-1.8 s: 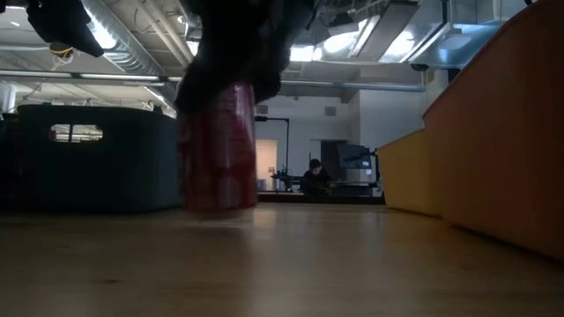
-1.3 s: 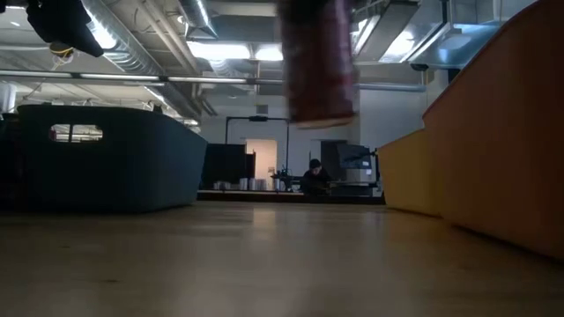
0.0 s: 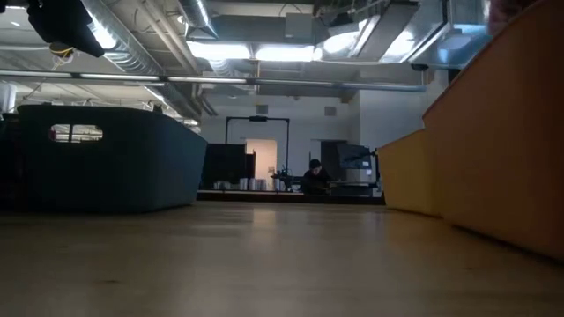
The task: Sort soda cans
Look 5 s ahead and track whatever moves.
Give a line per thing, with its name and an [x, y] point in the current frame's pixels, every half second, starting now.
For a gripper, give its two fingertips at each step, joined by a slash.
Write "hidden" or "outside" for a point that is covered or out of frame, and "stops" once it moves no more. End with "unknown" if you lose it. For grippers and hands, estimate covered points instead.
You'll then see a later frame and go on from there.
robot's left gripper: [102, 53]/[88, 23] [102, 54]/[89, 23] [102, 54]/[89, 23] [102, 53]/[89, 23] [102, 53]/[89, 23] [116, 46]/[99, 19] [82, 76]/[93, 71] [59, 92]/[70, 89] [57, 100]/[58, 95] [28, 129]/[18, 130] [30, 141]/[16, 141]
robot's right gripper: outside/[509, 24] outside outside outside outside outside/[428, 24] [344, 85]/[367, 84] [325, 102]/[347, 100] [317, 96]/[341, 98] stops

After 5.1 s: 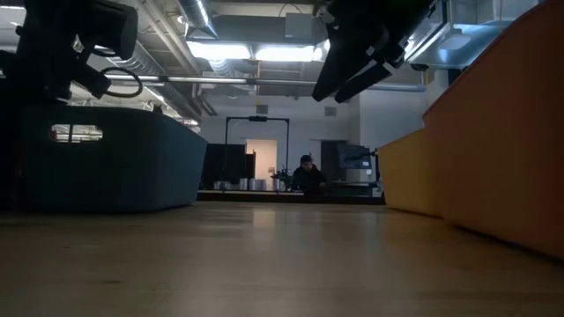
red soda can: [5, 163] [50, 123] [95, 84] [131, 54] [155, 39] [173, 42] [177, 99] [192, 123] [198, 140] [190, 142] [183, 142]
teal plastic basket: [111, 158] [121, 158] [131, 158] [137, 158] stops
robot's left gripper: [30, 140]/[16, 141] [43, 116]/[31, 113] [86, 78]/[82, 67] [133, 41]/[127, 16] [158, 2]/outside [171, 42]/outside [175, 87]/[146, 60] [198, 105]/[173, 78] [219, 111]/[199, 83] [213, 112]/[183, 79] [184, 61]/[144, 9]
robot's right gripper: [314, 93]/[338, 97] [318, 92]/[338, 94] [319, 88]/[339, 90] [305, 60]/[327, 69] [294, 9]/[315, 34] outside/[298, 18] [237, 94]/[240, 96] [236, 155]/[236, 155] [235, 183]/[236, 183] [224, 174]/[241, 179] [224, 23]/[260, 48]

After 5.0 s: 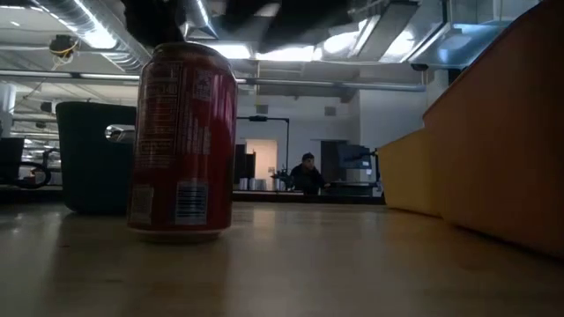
red soda can: [183, 142] [183, 142] [183, 142] [183, 142] [184, 142] [197, 139] [273, 98] [385, 39] [453, 27] [507, 18] hidden
robot's left gripper: [184, 61]/[144, 9] [143, 26]/outside [135, 29]/outside [98, 49]/[33, 3] [80, 78]/[12, 40] [84, 75]/[13, 35] [87, 74]/[19, 34] [90, 70]/[21, 28] [99, 68]/[37, 31] [100, 68]/[37, 32] [103, 70]/[43, 35]
robot's right gripper: [224, 23]/[260, 48] outside/[219, 15] outside/[210, 16] [136, 26]/[204, 76] [137, 53]/[206, 99] [146, 80]/[203, 110] [231, 15]/[265, 48] outside outside [485, 27]/[507, 53] [470, 104]/[495, 117]

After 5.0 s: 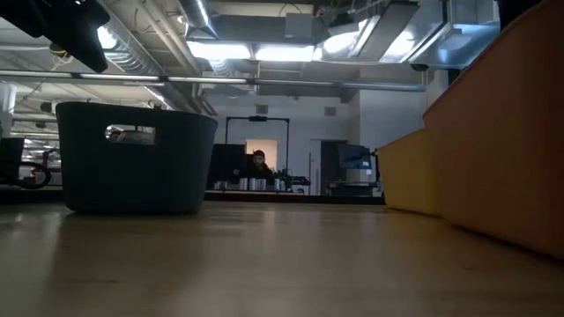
teal plastic basket: [137, 158] [137, 158] [137, 158] [137, 159] [152, 162] [179, 167] [194, 170] stops
robot's left gripper: [103, 70]/[43, 35] [101, 73]/[46, 39] [118, 97]/[104, 86] [132, 138]/[128, 139] [142, 148]/[142, 148] [168, 160]/[168, 160] [183, 161]/[183, 161] [187, 152]/[184, 159] [176, 114]/[174, 117] [166, 101]/[166, 99] [175, 96]/[176, 94]
robot's right gripper: [470, 104]/[495, 117] [484, 75]/[510, 92] outside outside/[407, 26] [373, 7]/[400, 31] [353, 16]/[381, 35] [346, 32]/[374, 46] [345, 36]/[373, 47] [446, 63]/[441, 58] [562, 68]/[524, 78] outside

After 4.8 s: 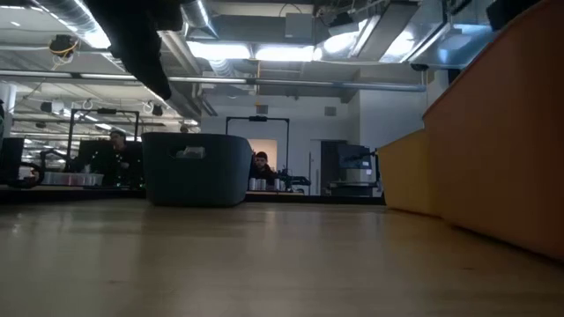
orange plastic basket: [524, 139] [524, 139] [524, 139] [524, 139] [524, 139] [524, 139] [524, 139] [522, 138] [513, 136] stops
robot's left gripper: [169, 99]/[170, 97] [176, 96]/[178, 93] [176, 96]/[178, 93] [176, 96]/[178, 93] [175, 96]/[177, 93] [175, 96]/[177, 93] [175, 96]/[177, 93] [176, 96]/[177, 93] [178, 94]/[180, 92] stops
robot's right gripper: outside/[558, 93] outside outside outside outside outside outside outside outside outside outside/[560, 34]

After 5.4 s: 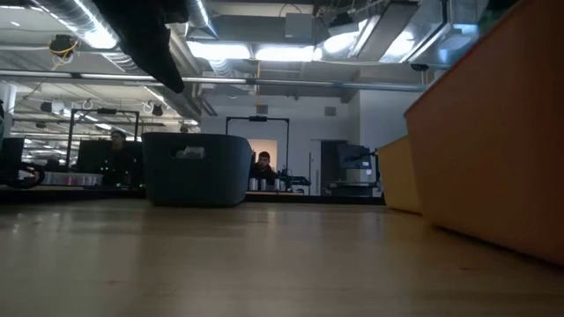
orange plastic basket: [513, 136] [513, 136] [513, 136] [513, 136] [513, 136] [513, 136] [513, 136] [503, 131] [493, 127] [442, 125] [363, 126]
robot's left gripper: [182, 92]/[183, 89] [182, 92]/[183, 89] [182, 92]/[183, 89] [182, 92]/[184, 89] [182, 92]/[184, 89] [181, 89]/[183, 84] [195, 57]/[194, 42] [184, 81]/[180, 65] stops
robot's right gripper: [498, 4]/[496, 21] [452, 74]/[465, 74] [430, 126]/[446, 124] [427, 146]/[448, 143] [424, 139]/[448, 135] [422, 43]/[425, 72] outside [494, 42]/[460, 78] [409, 98]/[398, 114] [305, 116]/[308, 127] [243, 107]/[254, 117]

